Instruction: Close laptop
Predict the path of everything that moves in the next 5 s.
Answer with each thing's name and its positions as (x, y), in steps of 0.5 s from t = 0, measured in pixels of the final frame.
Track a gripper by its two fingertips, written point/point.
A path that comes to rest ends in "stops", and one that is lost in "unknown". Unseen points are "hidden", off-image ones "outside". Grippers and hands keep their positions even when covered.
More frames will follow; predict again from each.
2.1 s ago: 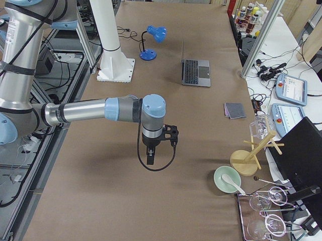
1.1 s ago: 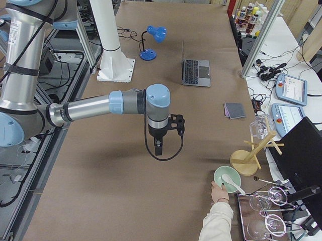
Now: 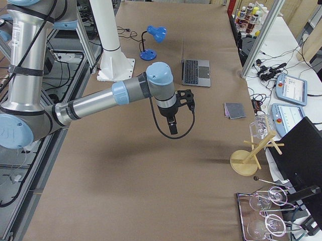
robot's left gripper: outside outside outside/(188, 0) (186, 8)/(183, 10) (183, 16)/(181, 19) (181, 24)/(181, 24) (179, 29)/(179, 29) (173, 35)/(173, 35) (175, 39)/(175, 39) (178, 42)/(178, 42) (179, 43)/(179, 43)
robot's right gripper: (172, 118)/(175, 134) (171, 108)/(173, 124) (171, 94)/(171, 108) (168, 85)/(166, 97) (162, 80)/(161, 89) (160, 71)/(160, 72) (161, 62)/(161, 62) (164, 59)/(164, 59) (167, 59)/(167, 59) (171, 58)/(171, 58) (178, 58)/(178, 58)

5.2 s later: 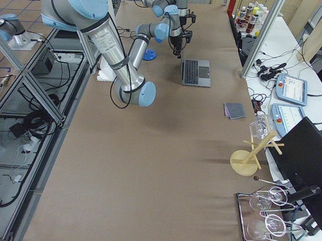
robot's left gripper: (180, 43)/(180, 43) (182, 44)/(182, 44) (187, 46)/(187, 46) (194, 46)/(194, 46) (199, 49)/(199, 49) (203, 50)/(203, 50) (206, 52)/(206, 52) (209, 57)/(209, 57) (206, 61)/(206, 61) (208, 59)/(208, 59) (204, 47)/(204, 49)
robot's right gripper: (181, 58)/(181, 58) (185, 60)/(185, 60) (189, 61)/(189, 61) (192, 63)/(192, 63) (197, 64)/(197, 64) (204, 67)/(204, 67) (207, 71)/(207, 71) (209, 75)/(209, 75) (207, 78)/(207, 78) (210, 74)/(210, 74) (212, 77)/(212, 78)

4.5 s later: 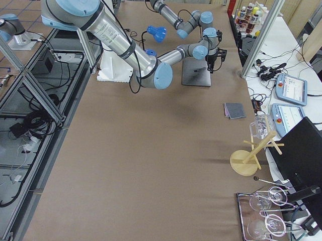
robot's left gripper: (208, 59)/(208, 59) (204, 46)/(204, 48) (199, 22)/(197, 27) (195, 3)/(191, 8) outside/(182, 2) outside/(178, 2) stops
robot's right gripper: (211, 74)/(211, 74) (212, 77)/(212, 79) (205, 87)/(206, 96) (188, 116)/(190, 130) (167, 151)/(169, 167) (158, 155)/(159, 172) (156, 152)/(157, 169) stops

